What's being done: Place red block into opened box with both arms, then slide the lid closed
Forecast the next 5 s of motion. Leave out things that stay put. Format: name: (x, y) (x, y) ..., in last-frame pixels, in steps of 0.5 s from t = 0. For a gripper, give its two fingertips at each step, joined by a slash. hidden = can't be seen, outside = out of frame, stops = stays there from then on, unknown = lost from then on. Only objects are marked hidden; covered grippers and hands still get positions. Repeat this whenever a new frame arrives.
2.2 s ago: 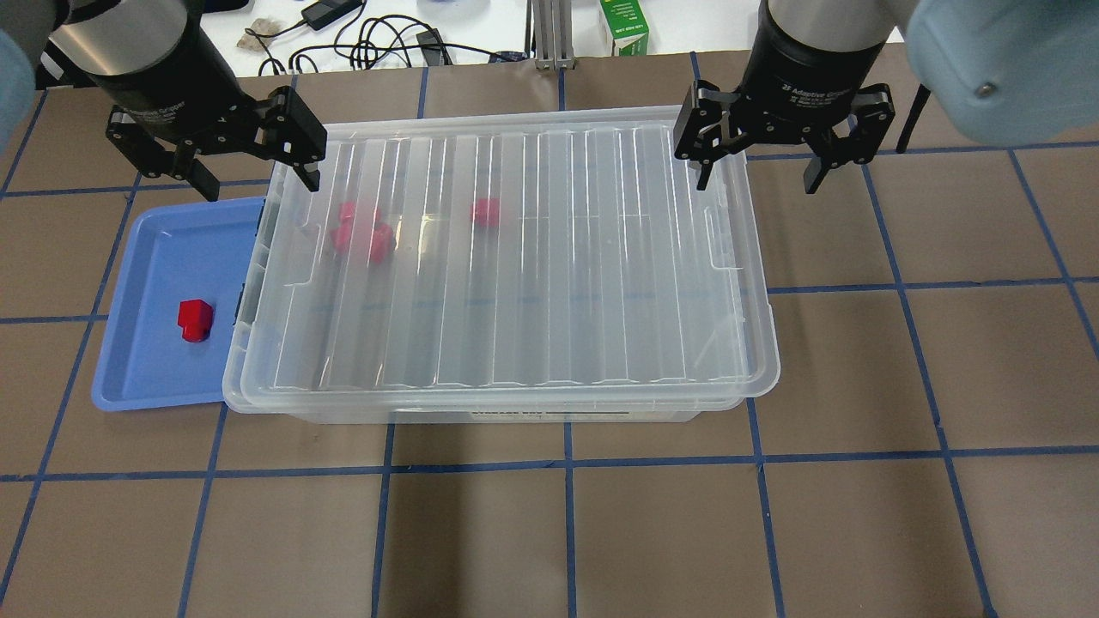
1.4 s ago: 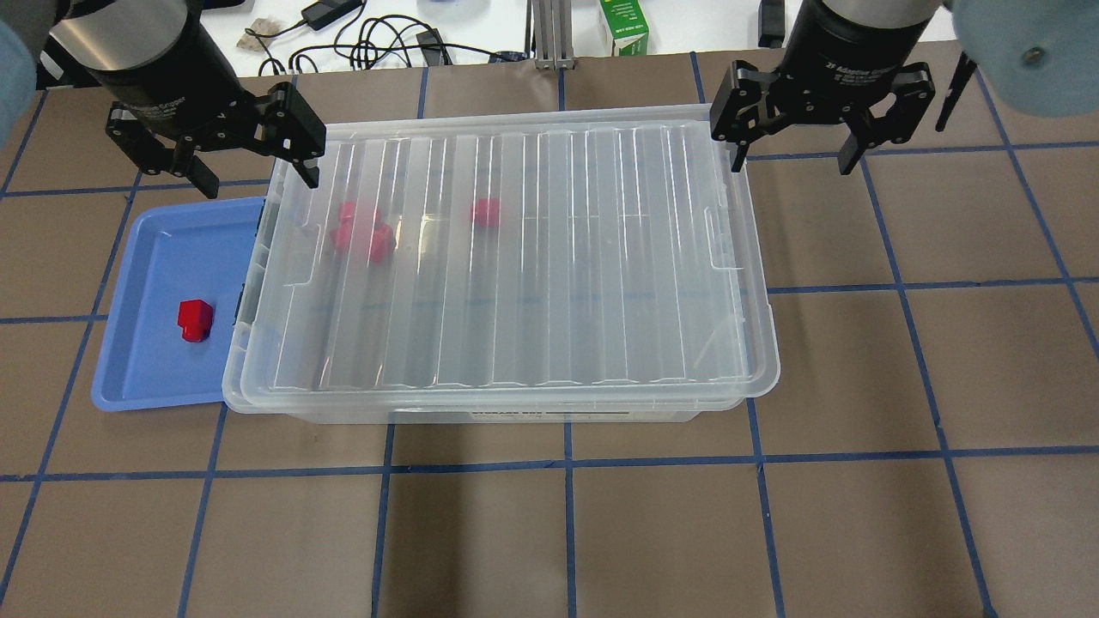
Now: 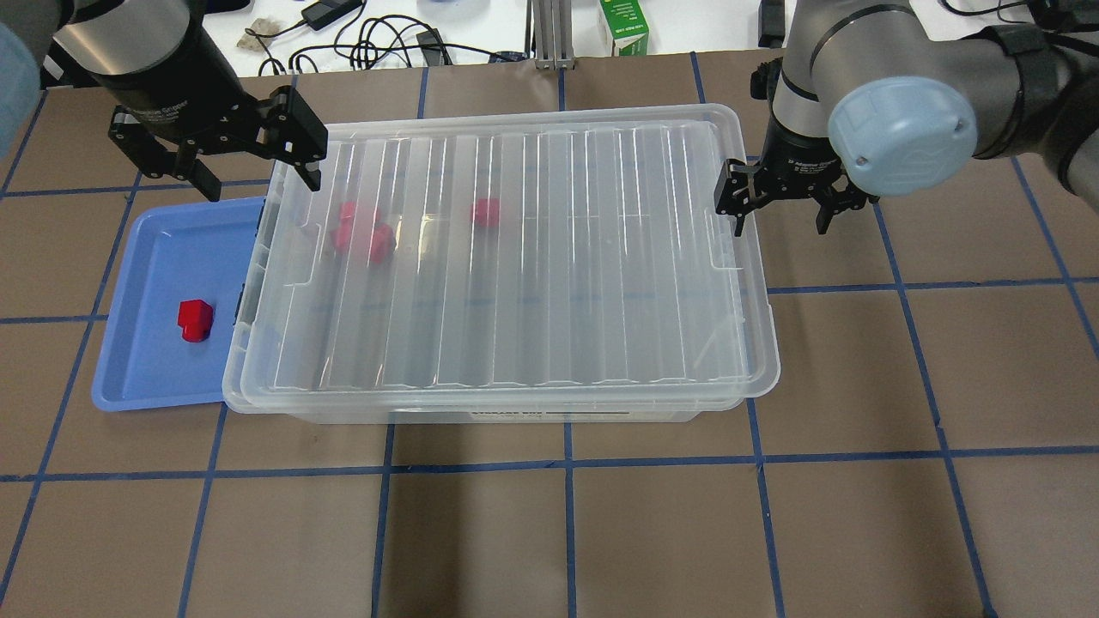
clear plastic lid: (510, 258) (527, 257) (548, 256) (599, 255) (644, 254) (659, 255) (674, 256) stops
red block: (194, 319) (194, 319) (194, 319) (194, 319) (194, 319) (194, 319) (194, 319) (194, 319) (194, 319) (182, 304) (170, 290)
robot's left gripper: (224, 194)/(314, 183) (225, 195)/(316, 184) (226, 194)/(317, 183) (217, 193)/(306, 181) (185, 190)/(274, 177) (116, 206)/(193, 190) (121, 262)/(182, 244) (140, 308)/(196, 293) (152, 325)/(207, 306) (169, 334)/(217, 317) (182, 329)/(203, 322)
robot's right gripper: (737, 232)/(814, 230) (755, 235)/(832, 228) (784, 233)/(862, 222) (838, 227)/(918, 214) (885, 227)/(966, 206) (906, 228)/(989, 204) (898, 216)/(982, 194) (811, 152)/(899, 135) (722, 154)/(818, 147) (732, 174)/(831, 169) (738, 175)/(838, 170)

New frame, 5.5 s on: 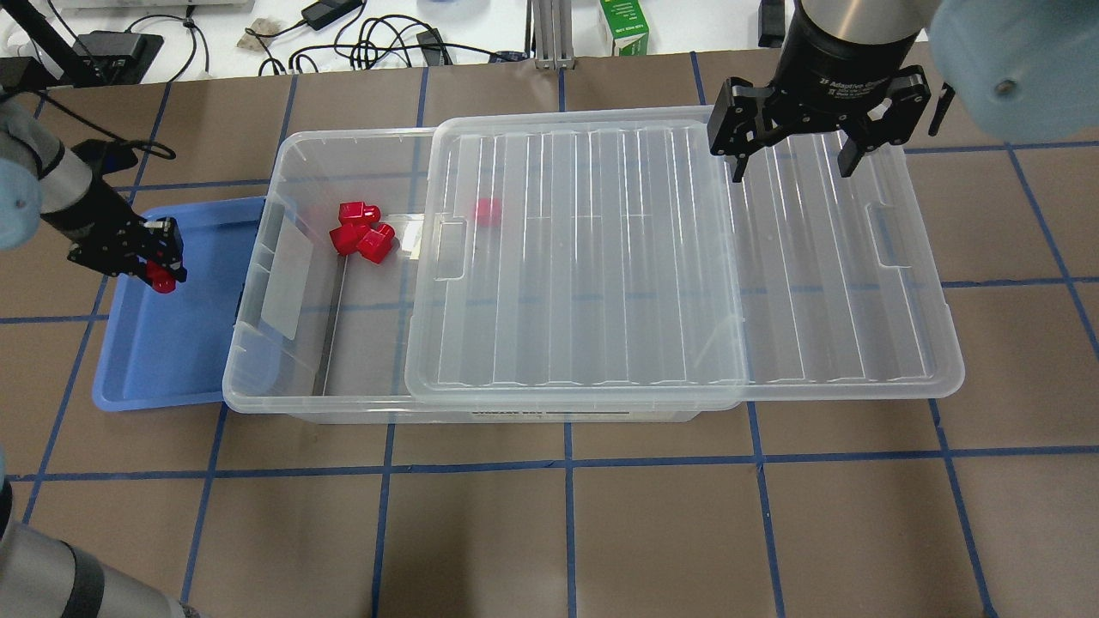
clear plastic lid: (675, 256) (675, 256) (675, 256) (675, 256) (675, 256) (675, 256) (675, 256) (671, 256) (635, 256) (577, 257) (523, 258)
red block: (158, 275) (247, 184) (318, 241) (344, 279) (359, 306) (368, 321) stops
robot's left gripper: (160, 227)/(184, 222) (252, 195)/(279, 193) (317, 253)/(342, 251) (341, 288)/(365, 285) (357, 317)/(380, 314) (361, 333)/(386, 331) (334, 301)/(385, 296) (285, 241)/(356, 233) (229, 202)/(314, 195) (233, 204)/(321, 197) (239, 204)/(326, 199)
robot's right gripper: (742, 173)/(842, 168) (754, 170)/(854, 166) (770, 163)/(871, 163) (803, 157)/(903, 154) (966, 176)/(1062, 164) (987, 256)/(1076, 243) (968, 276)/(1053, 265) (932, 269)/(1011, 264) (889, 264)/(966, 260) (819, 262)/(893, 259) (764, 263)/(835, 254)

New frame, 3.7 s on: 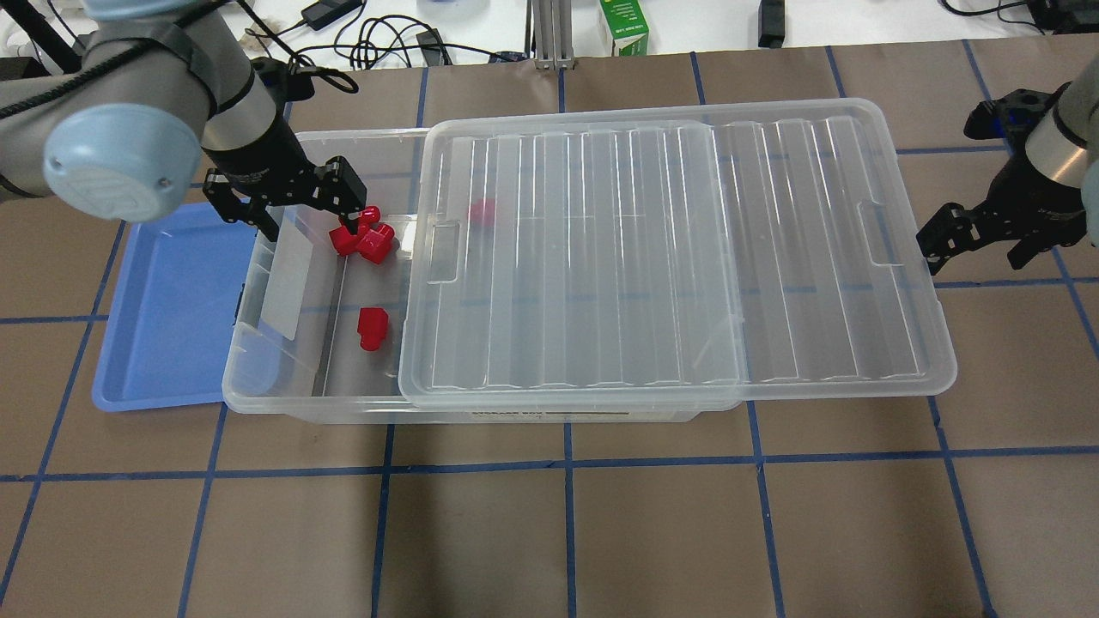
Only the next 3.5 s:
clear plastic lid: (668, 256) (610, 256) (552, 257) (516, 258) stops
robot's left gripper: (258, 222)/(336, 214) (225, 202)/(313, 195) (237, 204)/(324, 199) (240, 204)/(328, 199) (236, 202)/(324, 197) (223, 196)/(313, 192) stops
robot's right gripper: (917, 266)/(995, 262) (862, 262)/(938, 259) (785, 263)/(857, 257) (763, 251)/(835, 242) (743, 162)/(830, 155) (691, 148)/(786, 141) stops

